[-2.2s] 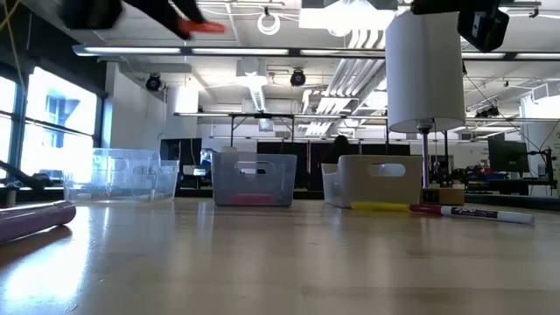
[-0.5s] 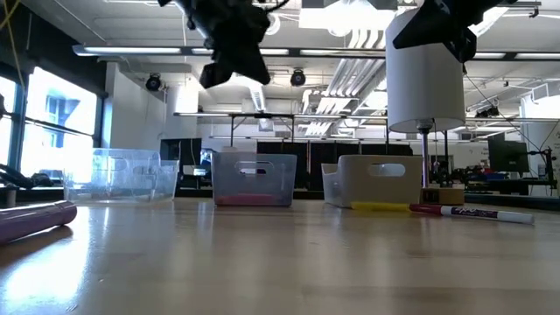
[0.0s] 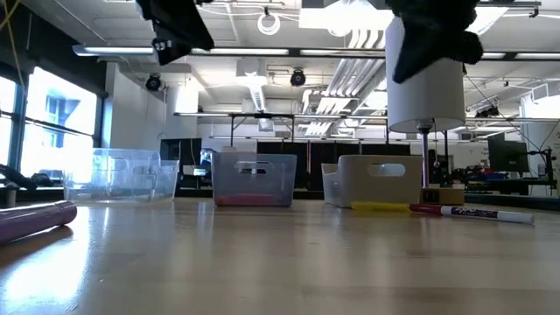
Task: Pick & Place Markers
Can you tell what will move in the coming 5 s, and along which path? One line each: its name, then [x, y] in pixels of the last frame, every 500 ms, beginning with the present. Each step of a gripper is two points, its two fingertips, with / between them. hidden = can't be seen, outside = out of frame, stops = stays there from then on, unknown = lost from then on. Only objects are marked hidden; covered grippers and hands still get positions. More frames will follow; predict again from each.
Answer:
white Expo marker with red cap: [472, 214] [472, 214] [472, 214] [472, 214] [450, 136] [371, 38] hidden hidden hidden [324, 1] [325, 1]
robot's left gripper: [213, 48]/[213, 48] [192, 41]/[192, 41] [192, 40]/[192, 40] [192, 40]/[192, 40] [204, 45]/[204, 42] outside outside outside outside outside outside
robot's right gripper: [396, 84]/[396, 84] [472, 157]/[473, 157] [463, 205]/[477, 202] [485, 232]/[487, 232] [457, 142]/[459, 143] outside outside outside outside stops

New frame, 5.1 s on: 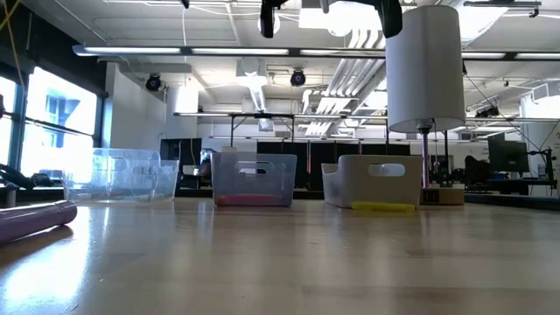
white Expo marker with red cap: [325, 1] [265, 49] [211, 98] [157, 147] [103, 196] [98, 196] stops
robot's left gripper: outside [278, 39]/[280, 35] [164, 100]/[167, 98] [120, 157]/[127, 156] [150, 124]/[160, 119] [184, 49]/[184, 48] [172, 19]/[172, 19] [151, 43]/[151, 43] [138, 42]/[138, 42] [138, 42]/[138, 42] [132, 39]/[132, 39]
robot's right gripper: outside [326, 11]/[333, 28] [328, 18]/[336, 35] [328, 18]/[336, 35] [328, 18]/[336, 36] [329, 20]/[336, 37] [330, 15]/[331, 17] [343, 8]/[343, 8] [515, 63]/[517, 64] outside outside

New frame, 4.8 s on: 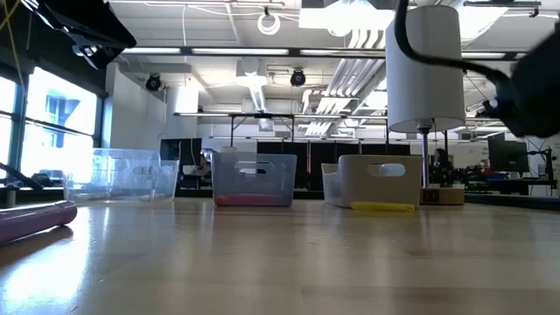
pinkish-red marker: hidden [557, 226] [353, 30] hidden [214, 70] [183, 147] [155, 209] [137, 211] [130, 209] [122, 209] [129, 185]
robot's left gripper: [135, 40]/[135, 40] [135, 37]/[135, 37] [185, 15]/[185, 13] outside outside outside [210, 42]/[205, 32] [143, 126]/[109, 129] [145, 195]/[109, 201] [135, 214]/[110, 218] [114, 202]/[111, 202]
robot's right gripper: outside outside [341, 26]/[343, 28] outside outside outside [306, 52]/[306, 52] [310, 58]/[310, 58] [309, 51]/[309, 51] stops

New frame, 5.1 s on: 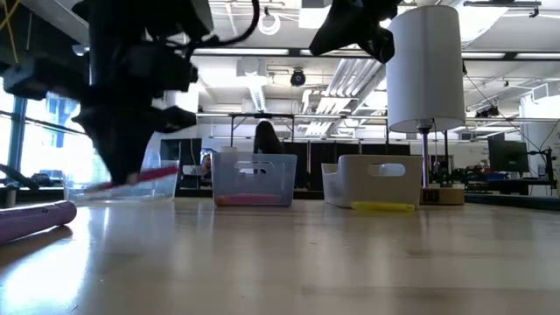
pinkish-red marker: [131, 179] [182, 115] [177, 100] [139, 160] [131, 194] stops
robot's left gripper: [130, 186]/[127, 186] [193, 120]/[192, 119] [178, 89]/[179, 89] [138, 145]/[142, 143] [145, 138]/[159, 130] [147, 86]/[147, 84] [121, 82]/[121, 82] [118, 77]/[118, 77] [103, 75]/[103, 75] [66, 93]/[65, 92] [82, 87]/[82, 87]
robot's right gripper: [310, 51]/[310, 51] [309, 50]/[309, 50] [309, 50]/[309, 50] [309, 50]/[309, 50] [309, 50]/[309, 51] [307, 49]/[307, 49] [296, 31]/[296, 31] [311, 4]/[311, 4] [191, 5]/[191, 5] [139, 118]/[139, 118] [296, 156]/[296, 156]

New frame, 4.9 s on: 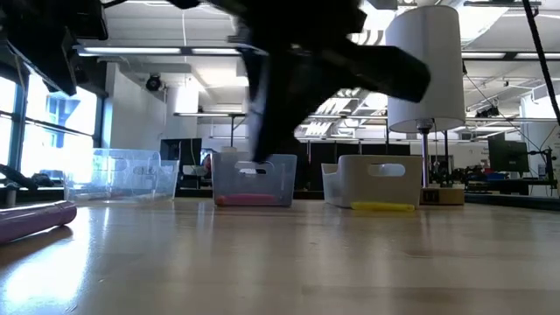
robot's left gripper: [71, 91]/[71, 91] [136, 98]/[136, 98] [129, 96]/[129, 96] [71, 150]/[76, 148] [18, 195]/[38, 193] [30, 203]/[50, 200] [14, 204]/[35, 202] outside/[14, 211] outside outside outside
robot's right gripper: [259, 157]/[259, 157] [408, 145]/[408, 145] [456, 138]/[456, 138] [474, 155]/[474, 155] [474, 155]/[474, 155] [474, 154]/[474, 154] [477, 156]/[477, 156] [477, 156]/[477, 156] [476, 155]/[476, 155] [472, 150]/[472, 150] [473, 151]/[473, 151]

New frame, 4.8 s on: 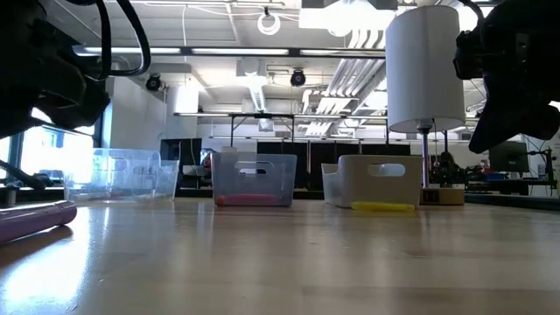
purple marker: [32, 221] [32, 221] [32, 221] [50, 221] hidden hidden hidden hidden [435, 19] [363, 79] [350, 143]
robot's left gripper: outside outside/[5, 148] outside/[65, 205] [64, 238]/[79, 239] [317, 68]/[326, 62] outside outside outside outside [281, 33]/[299, 17] [202, 46]/[209, 24]
robot's right gripper: [473, 151]/[473, 151] [473, 151]/[473, 151] [483, 154]/[483, 154] [477, 151]/[477, 151] [446, 77]/[442, 86] outside outside outside [391, 0]/[389, 7] [335, 100]/[338, 101] [345, 159]/[354, 159]

